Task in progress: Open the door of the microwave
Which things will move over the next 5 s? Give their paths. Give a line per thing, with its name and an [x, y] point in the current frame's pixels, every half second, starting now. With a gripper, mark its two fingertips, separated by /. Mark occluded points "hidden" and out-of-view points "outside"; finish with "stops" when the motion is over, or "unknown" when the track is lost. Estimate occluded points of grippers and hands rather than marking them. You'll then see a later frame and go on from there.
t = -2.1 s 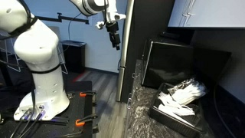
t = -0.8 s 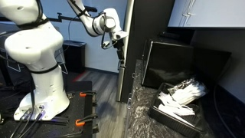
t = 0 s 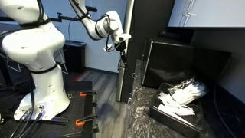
gripper: [127, 66]/[126, 64] [129, 67]/[129, 67] [132, 69]/[132, 69] [132, 70]/[132, 70] [132, 73]/[132, 73] [135, 76]/[135, 76] [138, 76]/[138, 76] [138, 73]/[138, 73] [137, 77]/[137, 77] [139, 79]/[139, 79] [141, 77]/[141, 77]

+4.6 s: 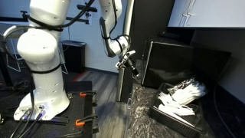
black microwave door: [146, 53] [146, 53] [146, 53] [146, 53] [146, 53] [146, 53] [146, 53] [146, 53] [145, 53] [140, 53] [140, 53]

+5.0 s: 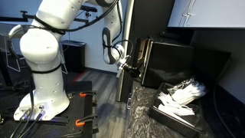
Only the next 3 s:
black microwave door: [140, 53] [136, 52] [134, 51] stops
gripper: [142, 79]/[142, 79] [133, 77]/[133, 78] [123, 71]/[123, 71] [121, 69]/[120, 69] [115, 66]/[115, 66] [112, 63]/[111, 63] [110, 59]/[110, 59]

